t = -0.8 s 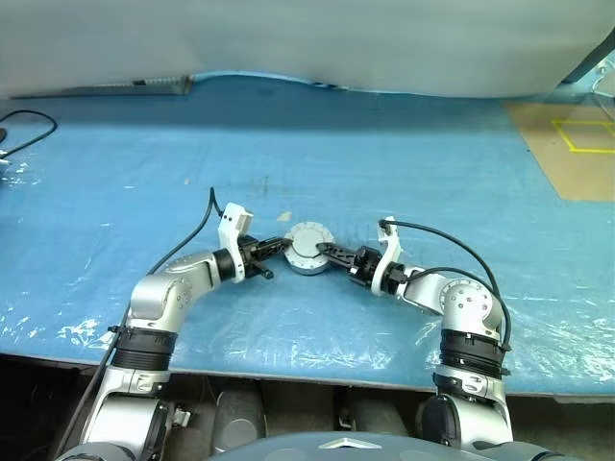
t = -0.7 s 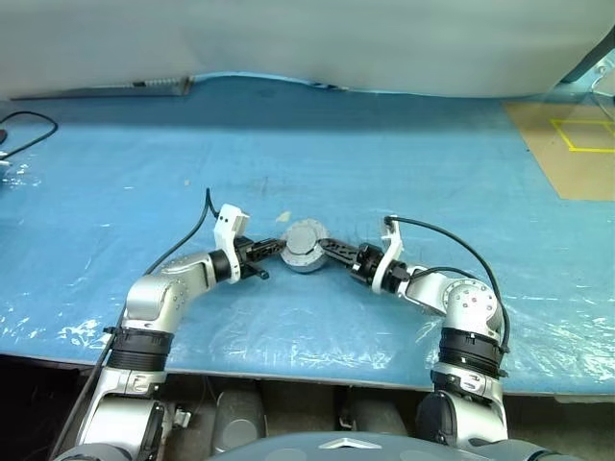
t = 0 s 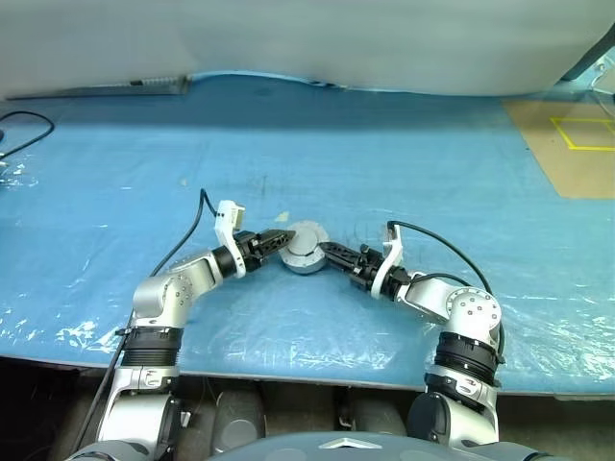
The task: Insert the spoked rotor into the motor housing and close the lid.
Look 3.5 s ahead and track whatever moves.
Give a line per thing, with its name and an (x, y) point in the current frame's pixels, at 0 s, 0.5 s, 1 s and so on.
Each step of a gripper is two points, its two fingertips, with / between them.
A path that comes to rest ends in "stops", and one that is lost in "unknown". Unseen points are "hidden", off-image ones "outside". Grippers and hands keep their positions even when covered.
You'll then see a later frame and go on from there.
round silver motor housing with lid: (304, 247) (296, 230) (288, 213) (284, 205) (283, 192) (283, 180) (278, 185) (271, 192)
left gripper: (295, 232)/(287, 245) (291, 212)/(286, 228) (286, 192)/(284, 212) (287, 184)/(284, 204) (287, 175)/(284, 194) (287, 167)/(284, 184) (283, 168)/(279, 187) (274, 176)/(269, 195)
right gripper: (319, 245)/(324, 253) (312, 228)/(317, 237) (305, 211)/(311, 222) (300, 212)/(310, 218) (297, 225)/(316, 217) (295, 238)/(322, 215) (295, 244)/(323, 220) (296, 251)/(325, 227)

